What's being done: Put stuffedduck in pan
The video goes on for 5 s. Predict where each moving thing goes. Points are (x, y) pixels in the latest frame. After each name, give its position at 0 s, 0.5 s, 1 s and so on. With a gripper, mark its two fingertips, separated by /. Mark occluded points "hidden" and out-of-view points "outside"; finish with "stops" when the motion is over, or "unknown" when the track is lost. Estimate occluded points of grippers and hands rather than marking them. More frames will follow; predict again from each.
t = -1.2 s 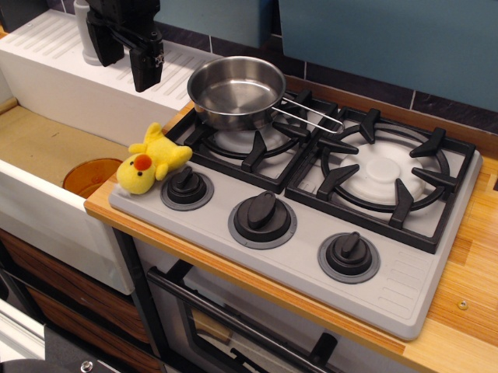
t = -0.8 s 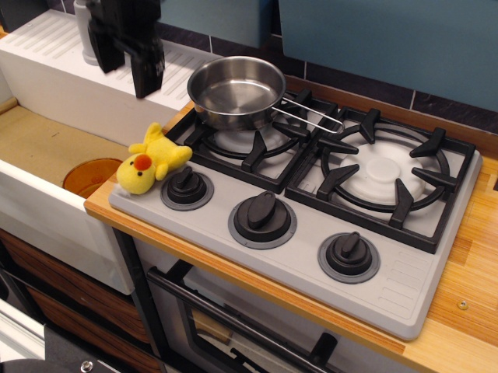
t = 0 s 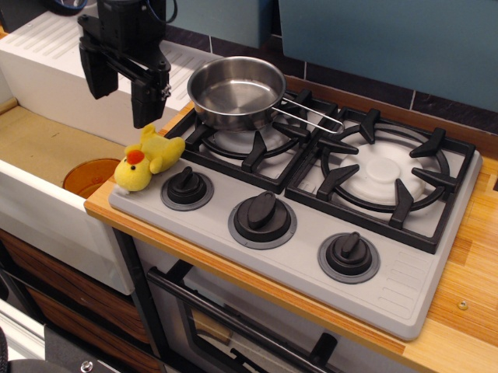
yellow stuffed duck: (148, 159) (152, 160) (145, 158) (140, 151) (128, 109) (140, 51) (171, 25) (209, 18) (228, 20) (226, 57) (230, 92)
black robot gripper: (103, 96)/(146, 125) (110, 124)/(154, 156) (115, 157)/(153, 187) (116, 170)/(140, 188) (100, 129)/(121, 143) (111, 73)/(134, 85) (144, 48)/(166, 59) (183, 41)/(205, 50) (202, 43)/(226, 52) (193, 38)/(222, 52) (188, 35)/(222, 53)

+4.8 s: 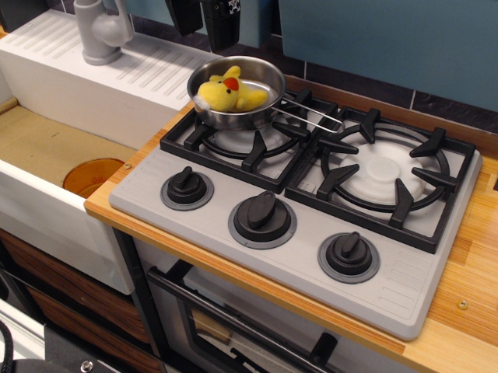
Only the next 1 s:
black robot gripper: (189, 32)/(223, 50) (187, 41)/(221, 58) (184, 44)/(220, 60)

